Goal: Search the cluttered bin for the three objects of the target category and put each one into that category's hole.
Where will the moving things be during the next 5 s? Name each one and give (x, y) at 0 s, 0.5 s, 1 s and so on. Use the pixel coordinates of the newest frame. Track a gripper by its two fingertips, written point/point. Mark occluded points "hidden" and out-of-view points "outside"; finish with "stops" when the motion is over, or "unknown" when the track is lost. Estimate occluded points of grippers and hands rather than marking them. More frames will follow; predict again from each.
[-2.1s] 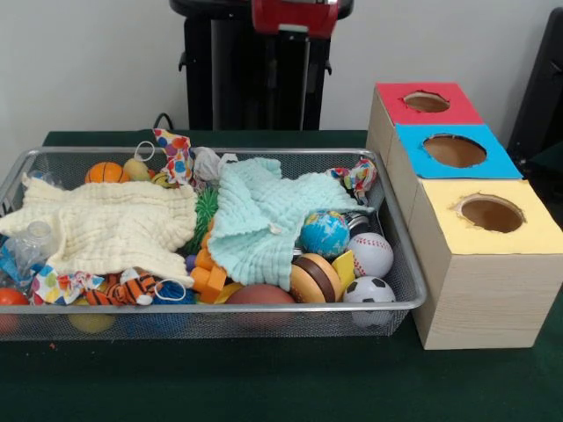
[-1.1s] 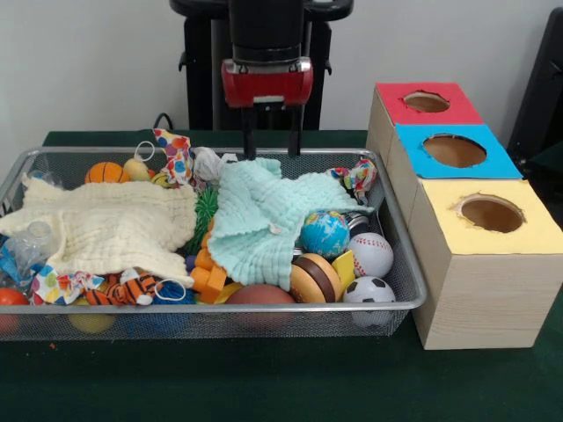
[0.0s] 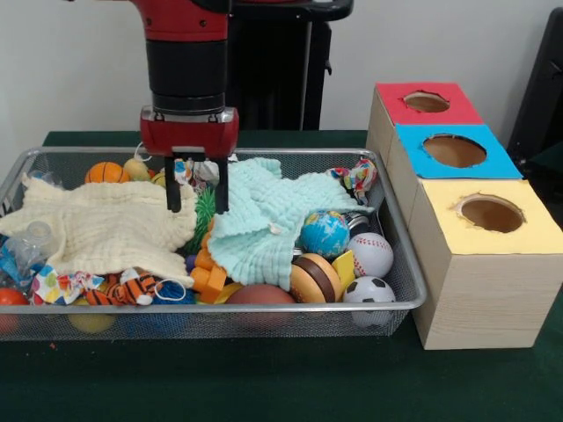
robot gripper: (175, 211)/(223, 213) (181, 211)/(228, 213) (148, 207)/(196, 211) (85, 209)/(134, 215) (44, 220)/(93, 228) (30, 236)/(79, 243) (45, 241)/(93, 245) (40, 233)/(90, 238) (35, 226)/(87, 230) (53, 232)/(107, 234) (59, 237)/(113, 239)

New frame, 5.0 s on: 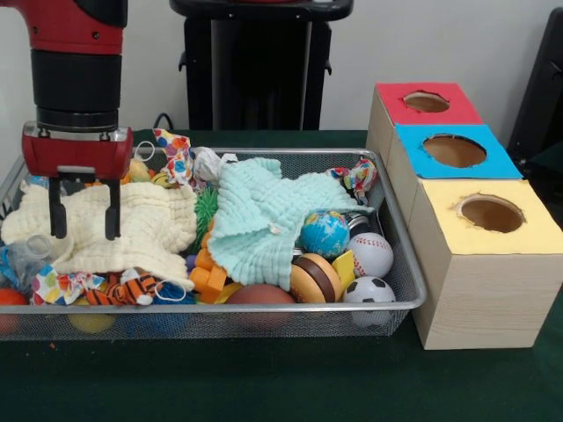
crumpled polka-dot paper: (64, 286) (64, 286) (64, 286) (64, 286) (64, 286) (64, 286) (65, 285) (67, 287) (69, 287) (69, 273) (82, 258)
robot gripper: (59, 237)/(113, 239) (69, 245)/(120, 246) (70, 246)/(121, 247) (66, 245)/(117, 246) (40, 242)/(91, 244) (25, 248)/(76, 251) (34, 262)/(84, 263) (42, 275)/(93, 275) (49, 279)/(99, 278) (61, 261)/(107, 266) (55, 244)/(99, 247)

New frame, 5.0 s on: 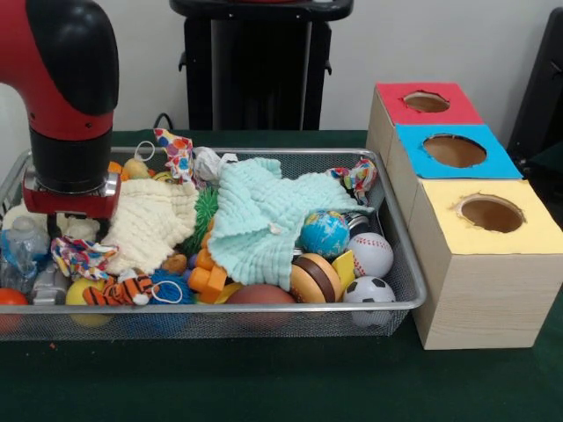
cream cloth: (109, 222) (109, 222) (110, 220) (109, 218) (110, 205) (131, 184) (191, 178) (275, 165) (320, 169) (327, 195) (327, 195)
mint green cloth: (269, 217) (269, 217) (269, 217) (269, 217) (269, 217) (269, 217) (274, 218) (285, 220) stops
crushed bottle with blue label: (24, 251) (15, 262) stops
robot gripper: (55, 244)/(99, 247) (38, 241)/(85, 245) (40, 213)/(71, 217) (46, 194)/(64, 197) (62, 164)/(79, 167) (133, 125)/(150, 127) (235, 120)/(252, 120) (327, 99)/(345, 97) (324, 96)/(352, 94) (238, 117)/(283, 117) (116, 134)/(162, 142)

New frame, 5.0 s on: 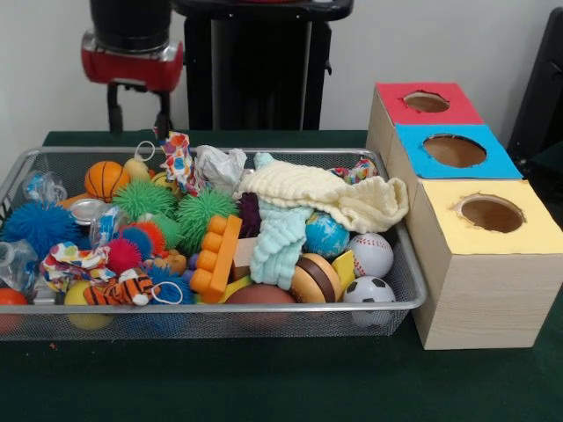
flattened clear plastic bottle: (106, 229) (106, 229) (106, 229) (107, 229) (110, 232) (116, 222) (157, 150) (262, 107) (399, 106) (485, 102) (507, 115)
multicoloured spiky caterpillar toy: (141, 242) (141, 242) (141, 242) (141, 242) (144, 241) (148, 241) (160, 237) (169, 241) stops
robot gripper: (116, 134)/(162, 142) (86, 181)/(132, 187) (101, 207)/(145, 210) (97, 221)/(140, 221) (96, 222)/(129, 223) (106, 207)/(125, 207) (141, 133)/(161, 133) (247, 87)/(266, 86) (389, 86)/(411, 84) (478, 82)/(497, 80) (499, 96)/(518, 94)

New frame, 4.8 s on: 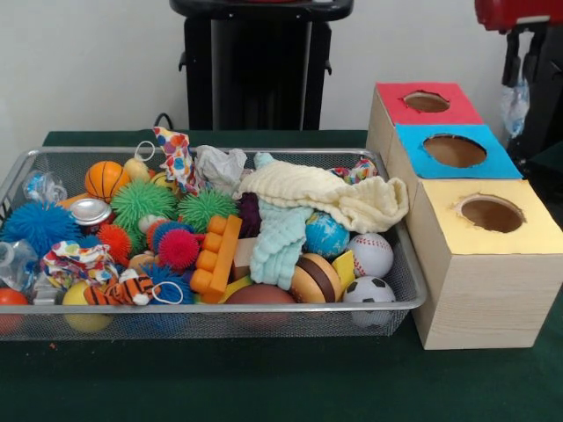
flattened clear plastic bottle: (515, 106) (487, 132) (463, 139) (448, 148) (449, 147) (449, 143) (449, 144) (450, 148) stops
robot gripper: (508, 86)/(527, 84) (479, 114)/(497, 113) (456, 121)/(476, 120) (442, 134)/(461, 134) (438, 141)/(466, 142) (429, 158)/(475, 160) (432, 160)/(470, 162) (437, 164)/(458, 165) stops

